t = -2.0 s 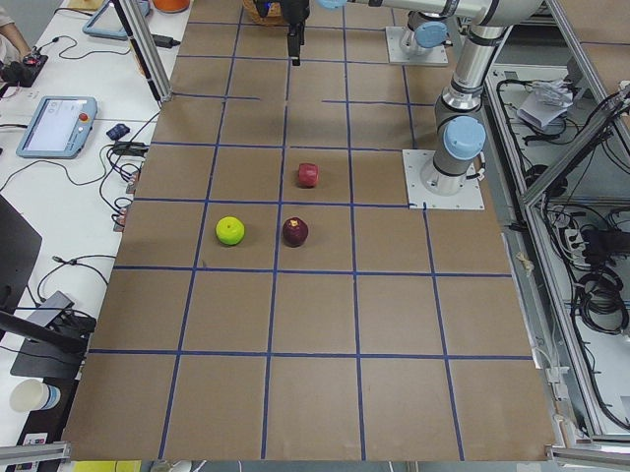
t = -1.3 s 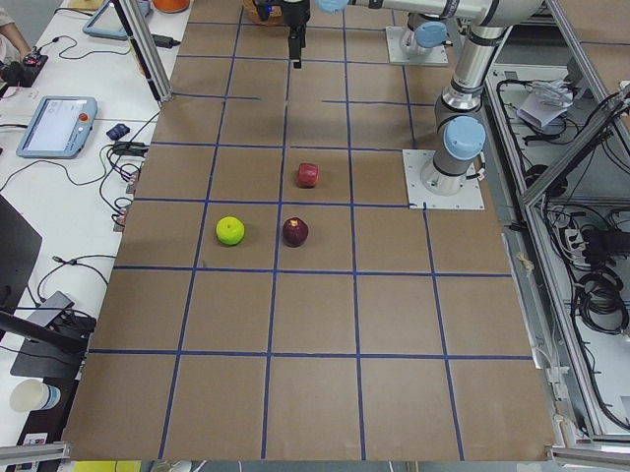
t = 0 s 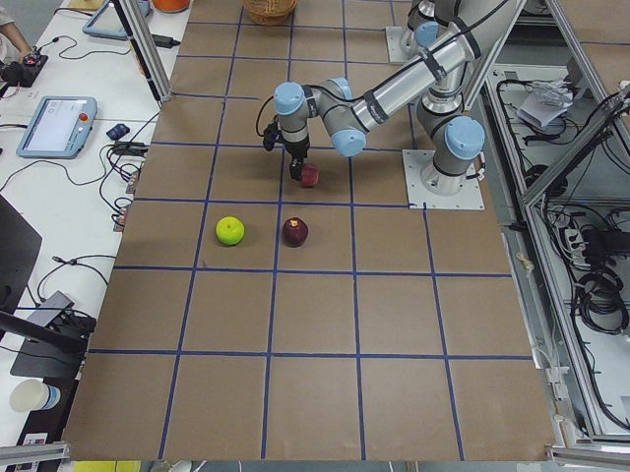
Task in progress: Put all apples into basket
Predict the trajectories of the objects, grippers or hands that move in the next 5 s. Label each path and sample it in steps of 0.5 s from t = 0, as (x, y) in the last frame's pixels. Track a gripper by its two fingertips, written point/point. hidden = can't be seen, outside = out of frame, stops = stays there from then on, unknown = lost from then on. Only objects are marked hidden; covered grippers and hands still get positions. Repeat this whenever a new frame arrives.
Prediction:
red apple: (308, 175) (309, 176) (307, 173) (304, 148) (300, 108) (297, 85) (294, 87) (290, 92) stops
robot's left gripper: (300, 181)/(305, 160) (304, 188)/(307, 167) (305, 185)/(308, 168) (296, 142)/(298, 125) (297, 98)/(297, 81) (295, 94)/(297, 80) (290, 94)/(293, 77) (282, 94)/(286, 77) (281, 142)/(287, 122) (288, 206)/(295, 181) (288, 235)/(294, 210)
robot's right gripper: outside outside outside outside outside outside outside outside outside (297, 30)/(301, 17) (293, 71)/(296, 58)

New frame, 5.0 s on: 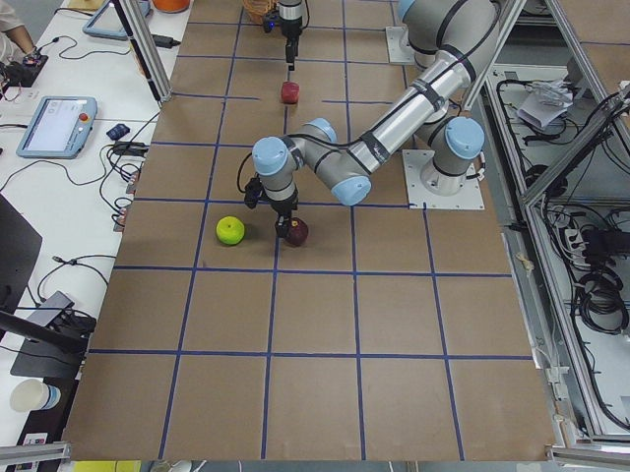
dark purple apple: (295, 231) (295, 231) (295, 231) (295, 218) (293, 176) (292, 133) (294, 101) (294, 89) (291, 91) (289, 92) hidden
robot's left gripper: (288, 235)/(294, 210) (291, 241)/(296, 216) (293, 244)/(298, 219) (297, 243)/(301, 220) (291, 217)/(296, 195) (291, 150)/(294, 131) (299, 102)/(297, 87) (297, 102)/(295, 87) (294, 103)/(291, 86) (290, 92)/(286, 74) (278, 116)/(278, 96)
robot's right gripper: (293, 71)/(296, 58) (294, 91)/(296, 78) (294, 97)/(296, 83) (290, 102)/(293, 89) (284, 87)/(287, 77) (277, 35)/(282, 26) outside outside outside outside outside

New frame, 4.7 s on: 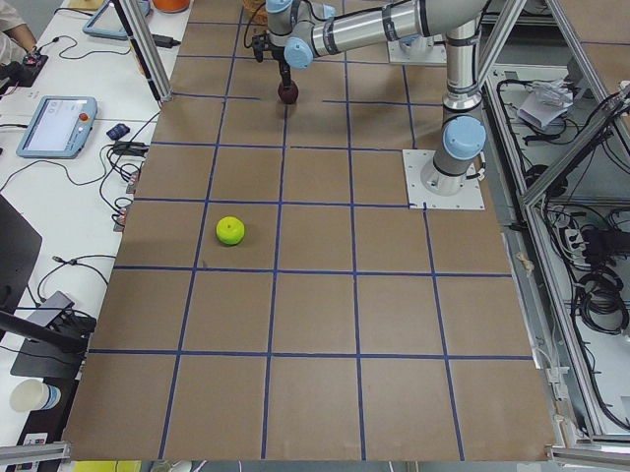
green apple: (230, 230) (230, 230) (230, 230) (230, 230) (231, 229) (232, 229) (234, 215) (244, 176) (267, 140) (279, 115) (286, 93)
robot's left gripper: (287, 91)/(283, 73) (269, 144)/(272, 123) (245, 193)/(253, 169) (233, 226)/(242, 202) (232, 241)/(241, 217) (231, 244)/(239, 220) (232, 234)/(240, 212) (243, 188)/(250, 166) (272, 153)/(275, 132) (291, 126)/(290, 107) (291, 103)/(289, 87)
robot's right gripper: outside outside (273, 21)/(283, 11) (280, 68)/(290, 56) (285, 84)/(294, 70) (285, 90)/(294, 77) (285, 96)/(294, 82) (287, 101)/(295, 88) (281, 89)/(289, 78) (265, 40)/(273, 29) outside

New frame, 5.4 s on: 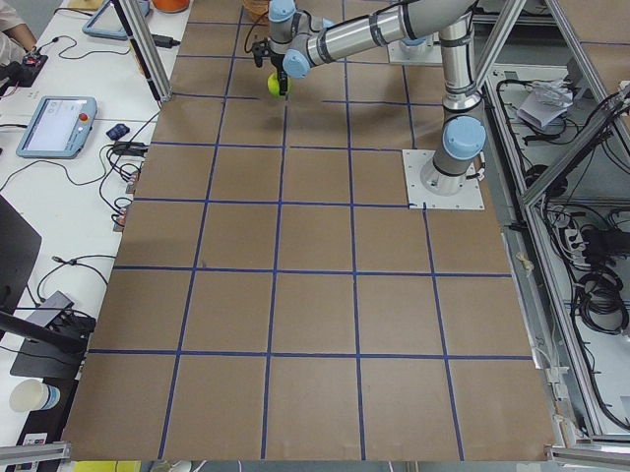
robot's left gripper: (284, 96)/(281, 80) (282, 97)/(281, 82) (279, 93)/(278, 76) (272, 76)/(273, 58) (276, 71)/(280, 53) (278, 74)/(283, 54) (283, 75)/(287, 56) stops
robot's right gripper: outside outside outside outside outside (256, 28)/(263, 16) (258, 74)/(268, 62) (268, 96)/(278, 83) (270, 95)/(279, 82) (274, 92)/(283, 77) (276, 97)/(284, 83)

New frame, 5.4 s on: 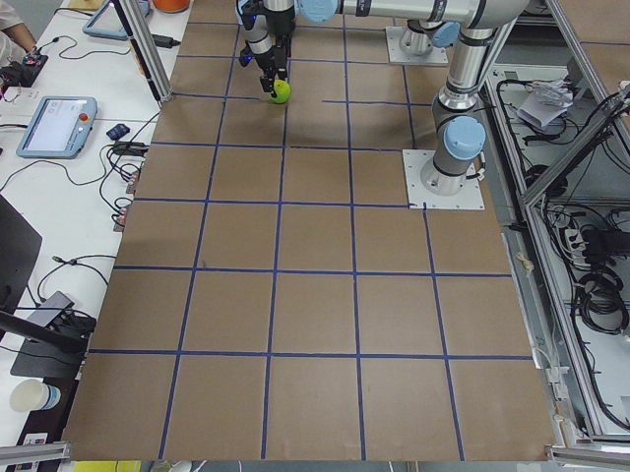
robot's right gripper: (277, 99)/(284, 85) (269, 83)/(277, 70) (260, 17)/(269, 5) outside outside (266, 3)/outside outside outside outside outside outside

